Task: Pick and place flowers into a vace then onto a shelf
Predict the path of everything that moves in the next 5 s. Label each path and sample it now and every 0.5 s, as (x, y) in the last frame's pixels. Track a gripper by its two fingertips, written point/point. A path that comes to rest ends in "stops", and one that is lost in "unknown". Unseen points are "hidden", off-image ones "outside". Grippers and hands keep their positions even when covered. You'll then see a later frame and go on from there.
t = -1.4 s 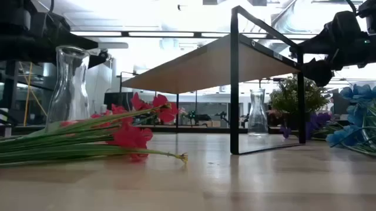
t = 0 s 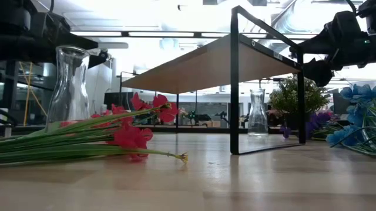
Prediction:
robot's left gripper: (106, 63)/(98, 47) (106, 63)/(98, 47) (106, 64)/(98, 46) (101, 20)/outside outside outside outside outside outside (72, 3)/outside (76, 6)/outside
robot's right gripper: (290, 53)/(286, 71) (290, 53)/(286, 71) (290, 53)/(286, 71) outside/(299, 8) outside outside outside outside outside outside outside

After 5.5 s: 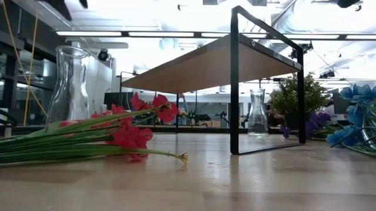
robot's left gripper: (70, 25)/(88, 13) (65, 54)/(84, 45) (60, 81)/(80, 74) (57, 105)/(78, 99) (52, 120)/(73, 115) (59, 123)/(79, 119) (59, 135)/(79, 136) (61, 137)/(77, 138) (59, 137)/(66, 138) (58, 137)/(62, 138) (59, 137)/(62, 137)

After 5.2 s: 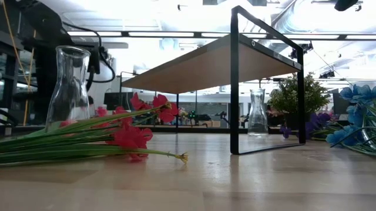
pink artificial flower bunch: (75, 121) (74, 95) (82, 42) (84, 27) (86, 18) (99, 7) (109, 1) hidden hidden hidden hidden
robot's left gripper: (56, 133)/(60, 133) (62, 105)/(65, 104) (76, 46)/(78, 45) (77, 24)/(79, 23) (78, 23)/(80, 22) (98, 5)/(100, 2) (101, 0)/outside outside outside outside outside

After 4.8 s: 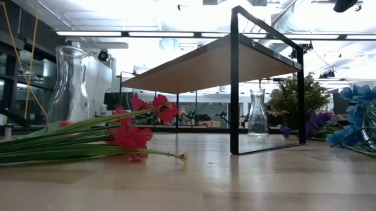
pink artificial flower bunch: hidden hidden hidden hidden (88, 0) (101, 0) (111, 0) (119, 0) (124, 3) (126, 7) (128, 12)
robot's left gripper: outside outside outside outside outside outside outside (111, 5)/(114, 0) (113, 11)/(117, 5) (116, 16)/(121, 12) (120, 17)/(125, 13)

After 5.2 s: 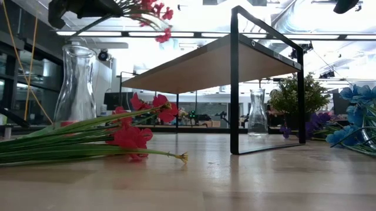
pink artificial flower bunch: (129, 13) (128, 14) (127, 12) (128, 8) (132, 4) (134, 0) (135, 0) (135, 0) (143, 0) (150, 0) hidden
robot's left gripper: (122, 17)/(125, 14) (122, 16)/(125, 13) (122, 13)/(125, 10) (125, 7)/(127, 4) (133, 5)/(135, 3) outside outside outside outside outside outside

